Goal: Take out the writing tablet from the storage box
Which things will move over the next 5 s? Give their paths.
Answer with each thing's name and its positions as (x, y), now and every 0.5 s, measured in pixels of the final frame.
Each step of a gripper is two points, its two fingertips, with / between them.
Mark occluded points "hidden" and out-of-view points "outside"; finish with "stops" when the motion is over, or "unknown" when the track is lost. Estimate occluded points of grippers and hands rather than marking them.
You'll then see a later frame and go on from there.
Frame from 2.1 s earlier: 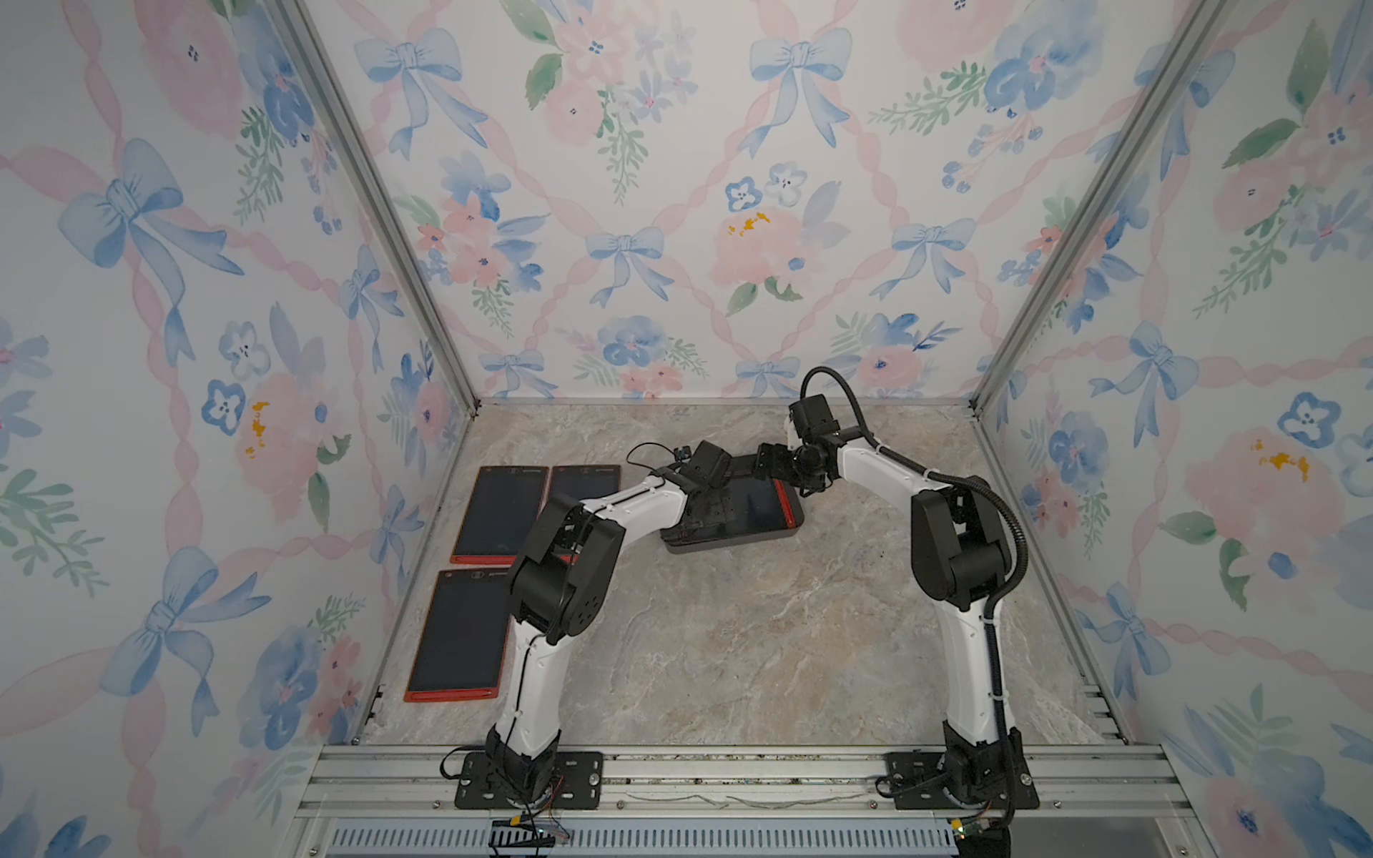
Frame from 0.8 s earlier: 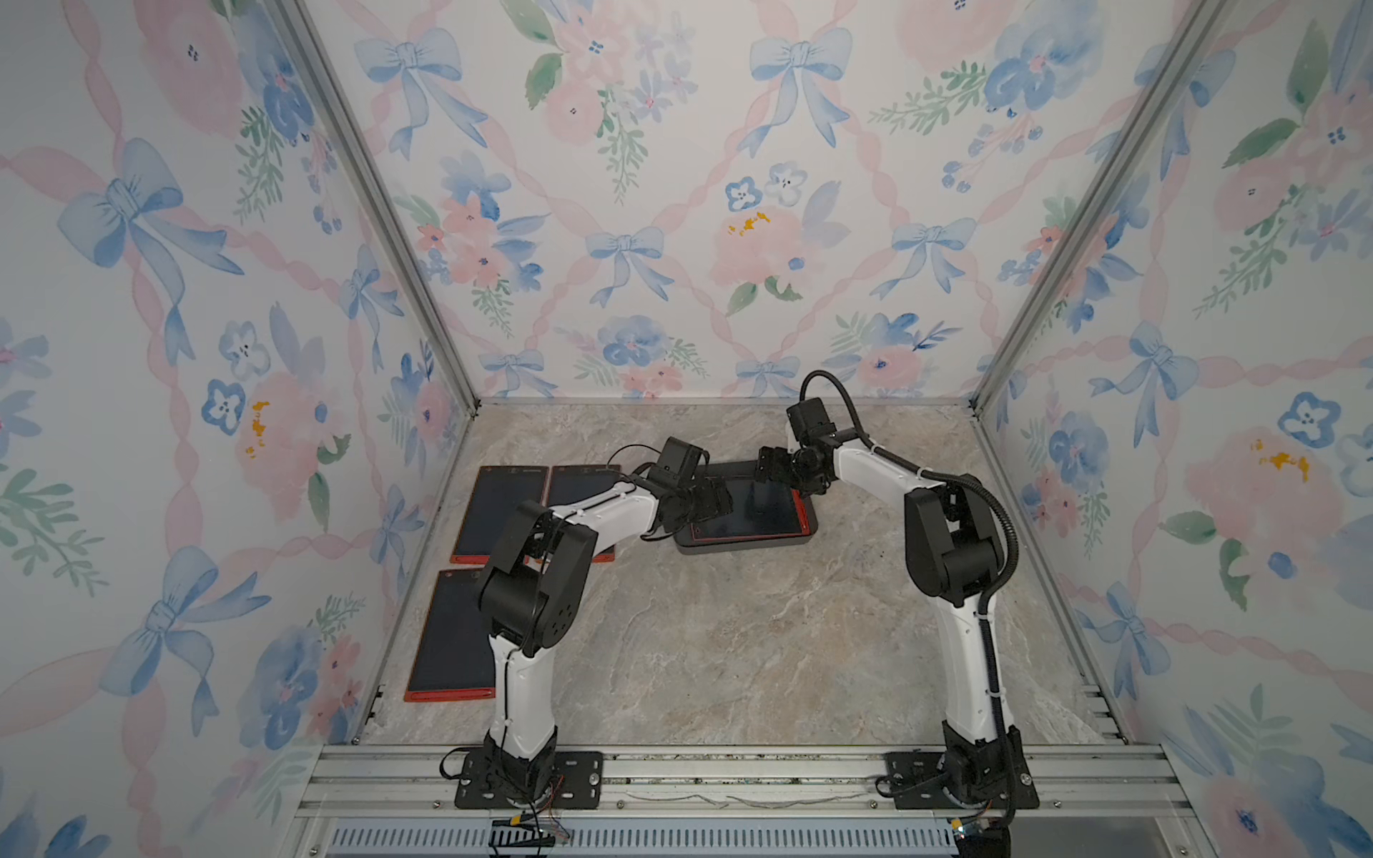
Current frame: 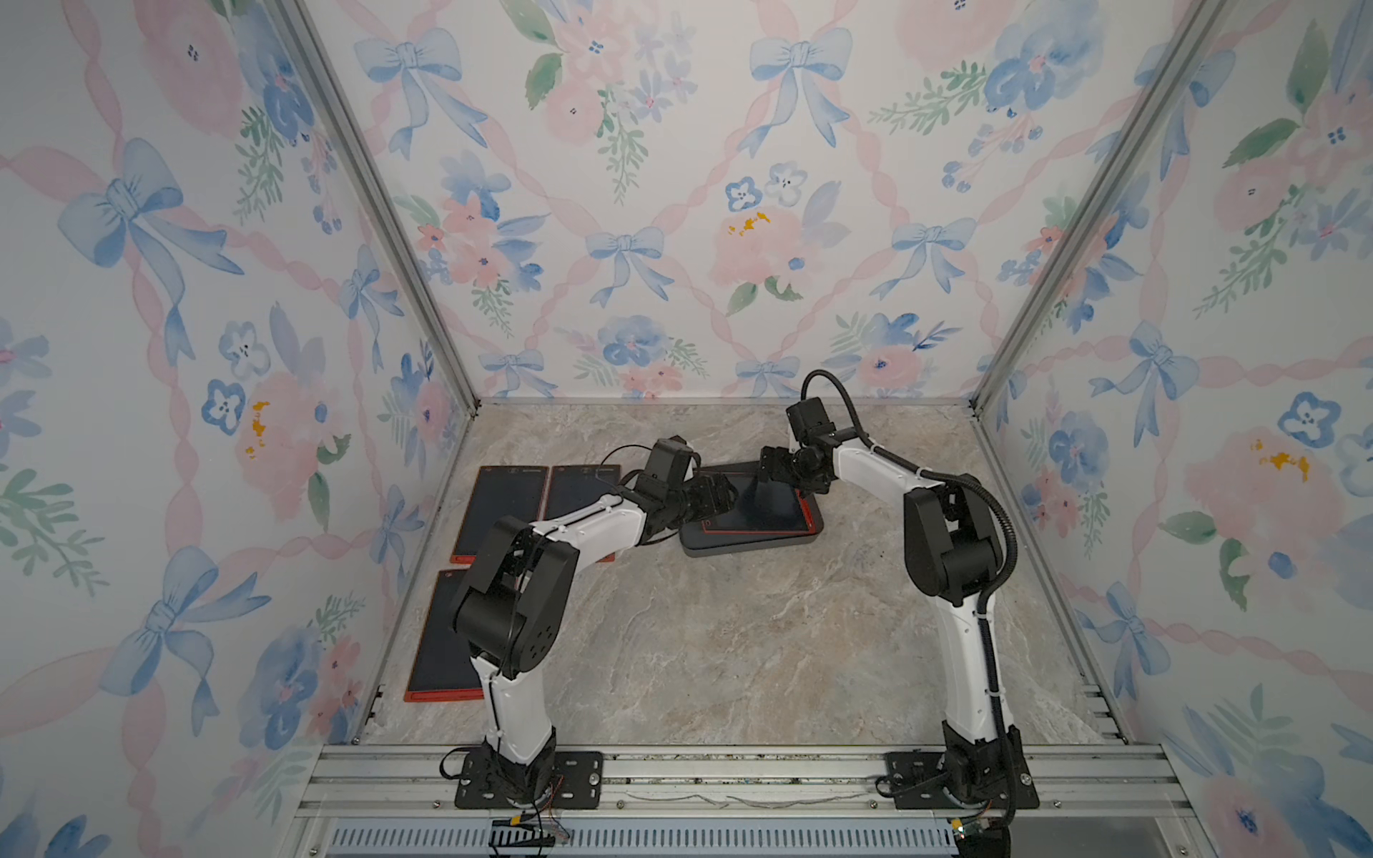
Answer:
red-framed writing tablet: (753, 502) (753, 502) (753, 499) (753, 497) (753, 495) (753, 495) (755, 499) (757, 500) (759, 495) (737, 484) (684, 481)
robot's left gripper: (699, 507)/(737, 493) (701, 507)/(738, 493) (704, 496)/(740, 484) (705, 497)/(739, 483) (710, 495)/(743, 482) (716, 493)/(745, 482) (721, 499)/(739, 491) (724, 503)/(735, 499) (727, 501)/(732, 499) (714, 488)/(715, 487) (670, 480)/(671, 479)
robot's right gripper: (758, 474)/(800, 482) (759, 473)/(801, 482) (756, 468)/(797, 481) (755, 467)/(796, 480) (756, 466)/(796, 480) (756, 465)/(796, 480) (757, 467)/(797, 482) (762, 461)/(803, 477) (772, 457)/(813, 473) (791, 435)/(832, 454) (788, 432)/(828, 451)

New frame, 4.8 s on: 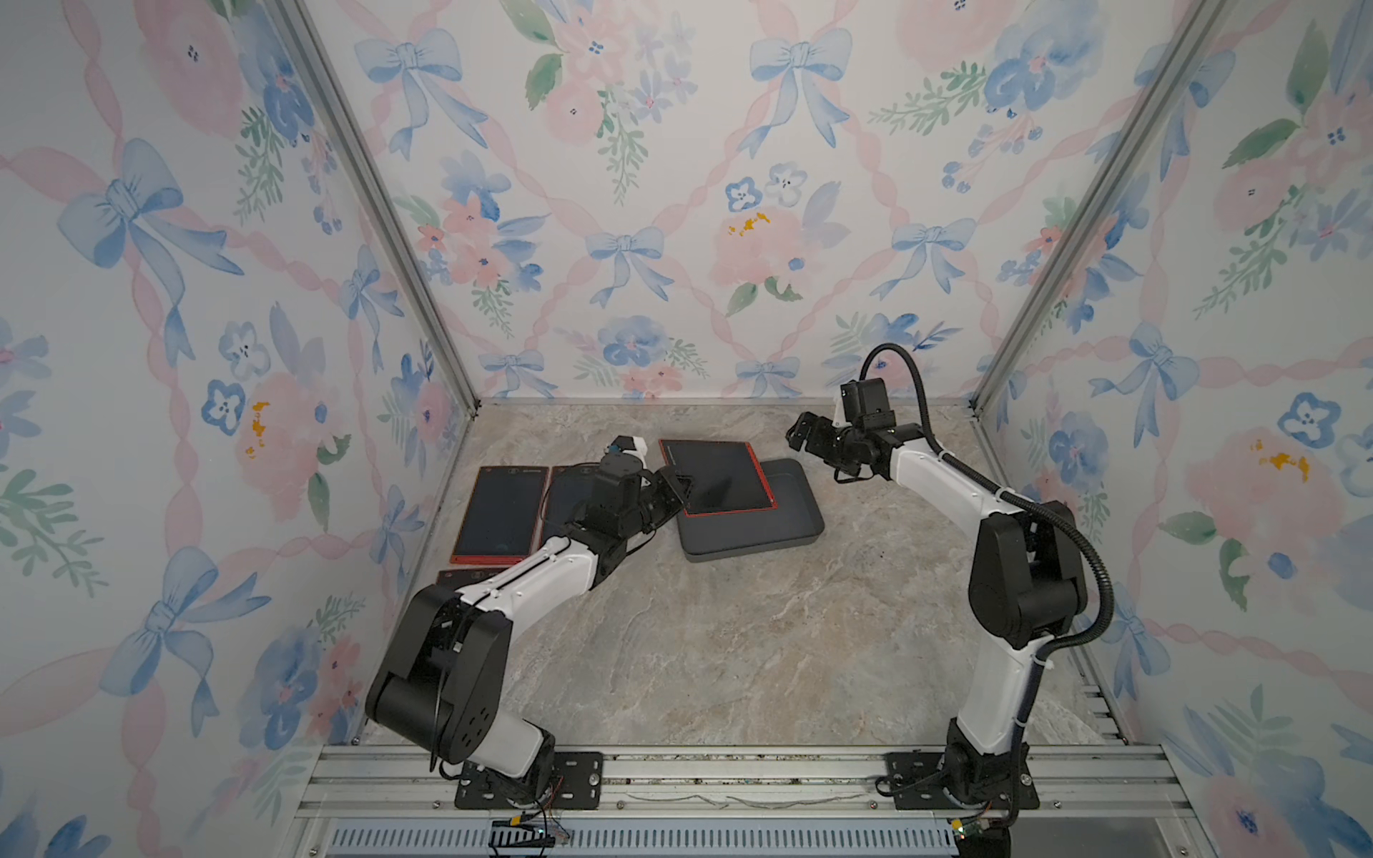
red-framed writing tablet: (717, 476) (638, 490) (584, 538) (560, 574) (552, 589) (548, 595) (537, 605) (539, 607) (543, 607) (549, 609) (556, 614)
robot's left gripper: (692, 481)/(693, 480) (618, 505)/(619, 503) (572, 560)/(573, 558) (552, 596)/(552, 594) (541, 610)/(541, 608) (543, 618)/(543, 616) (528, 624)/(528, 621) (533, 627)/(532, 624) (538, 631)/(537, 628) (542, 653)/(541, 634) (546, 669)/(546, 635)
robot's right gripper: (789, 434)/(829, 453) (781, 436)/(820, 453) (772, 436)/(810, 453) (771, 439)/(809, 457) (769, 439)/(806, 457) (768, 442)/(806, 460) (767, 443)/(805, 460) (767, 443)/(805, 461) (758, 442)/(796, 459) stops

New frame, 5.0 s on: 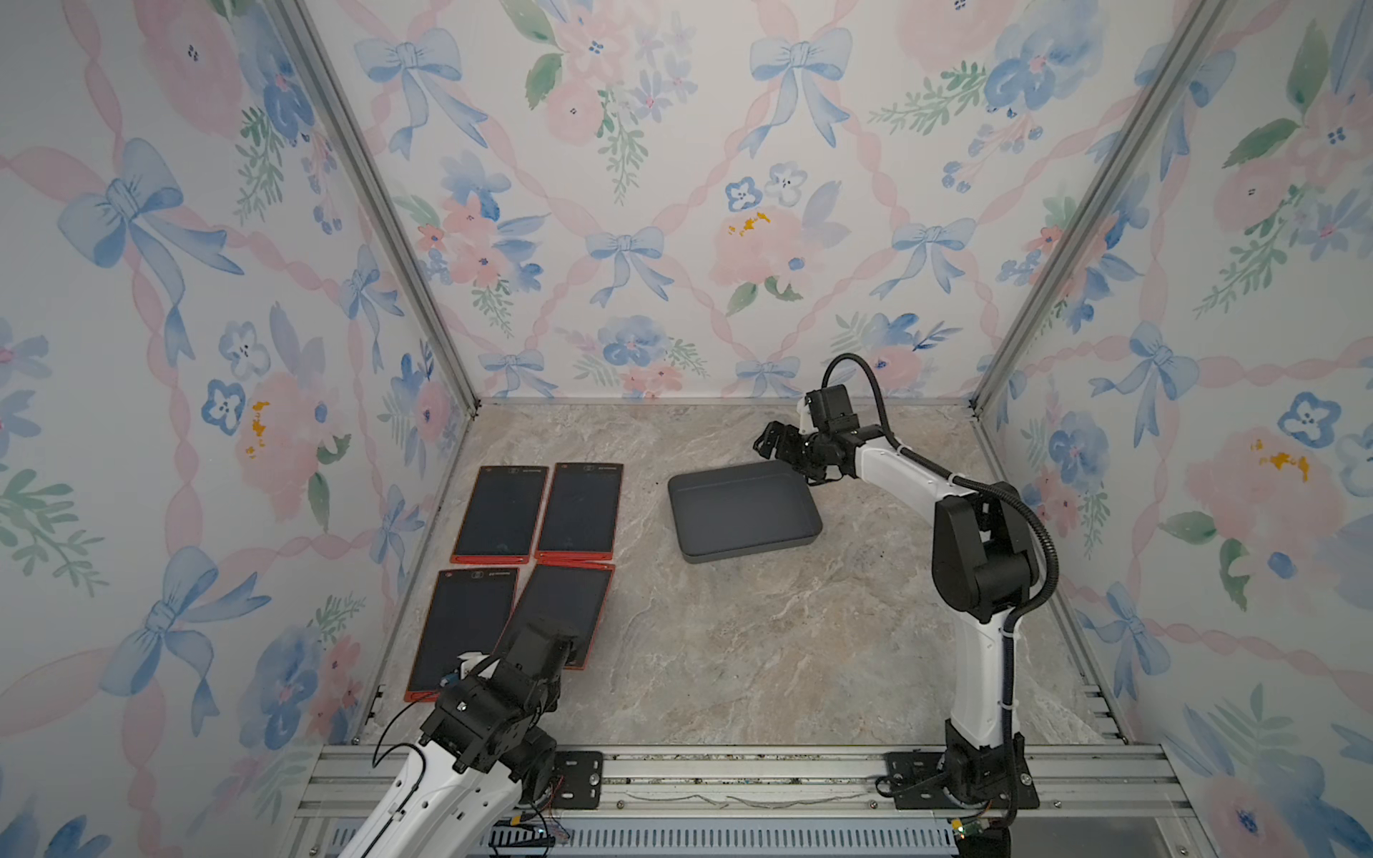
robot's left gripper: (545, 668)/(545, 636) (547, 681)/(550, 635) (541, 681)/(544, 632) (527, 682)/(535, 626) (520, 658)/(538, 599) (523, 618)/(551, 561) (538, 548)/(582, 507) (534, 506)/(587, 475) (532, 483)/(589, 464) (526, 499)/(584, 487) (534, 500)/(591, 492)
robot's right gripper: (756, 445)/(794, 462) (762, 442)/(798, 461) (763, 440)/(800, 460) (764, 440)/(800, 460) (765, 442)/(802, 461) (768, 440)/(807, 458) (778, 440)/(819, 456) (794, 422)/(839, 436) (821, 422)/(871, 435) (881, 434)/(938, 449) (910, 443)/(968, 459)

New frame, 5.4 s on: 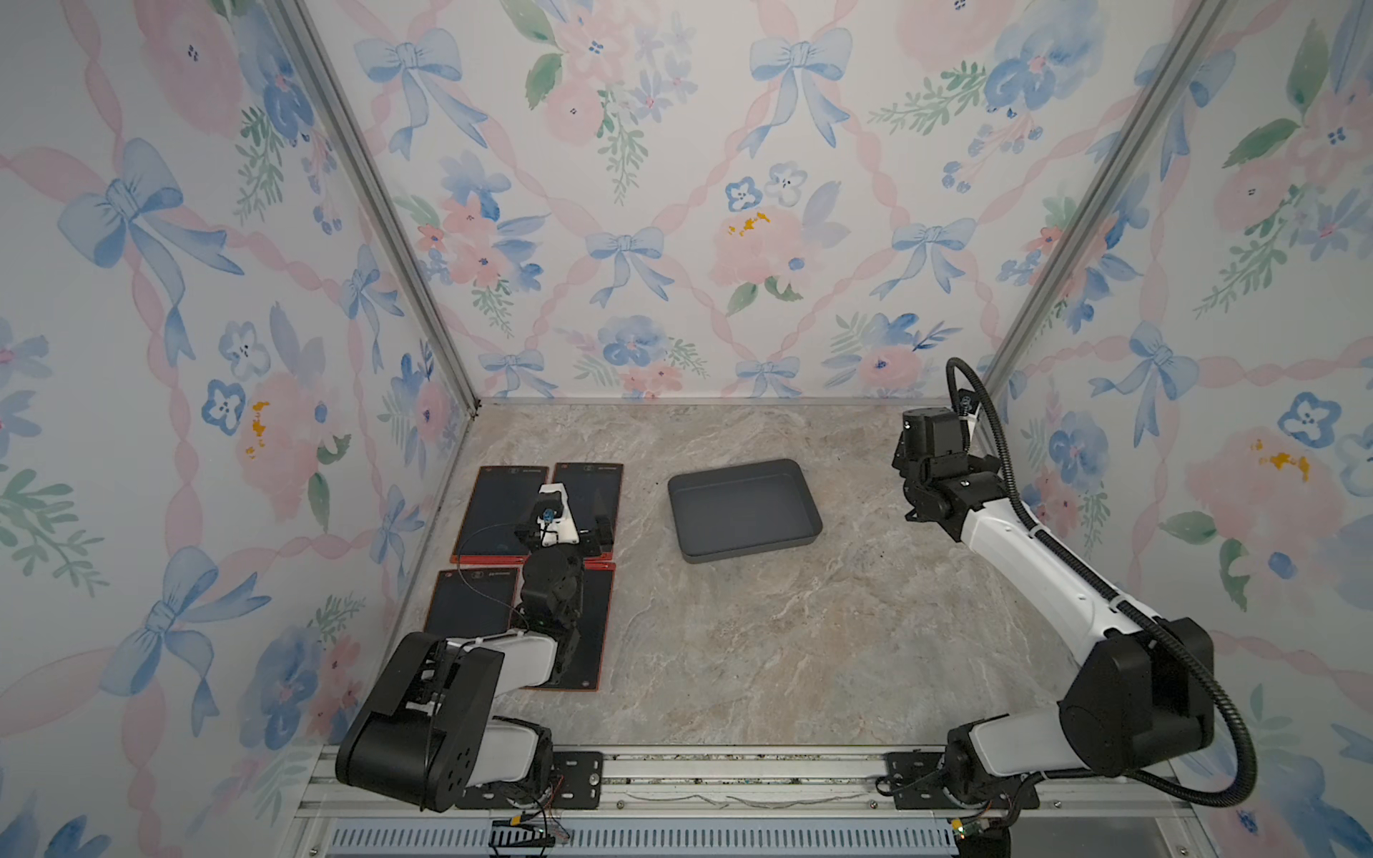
robot's left gripper: (541, 496)/(598, 492) (540, 500)/(597, 497) (539, 519)/(595, 517) (530, 523)/(586, 518) stops
robot's right gripper: (924, 442)/(983, 462) (926, 446)/(986, 466) (926, 444)/(986, 464) (921, 437)/(981, 456) (918, 450)/(976, 468) (971, 470)/(1034, 494) (967, 503)/(1027, 527) (923, 499)/(984, 510) (903, 542)/(959, 549) (896, 528)/(951, 533) (899, 532)/(953, 537)

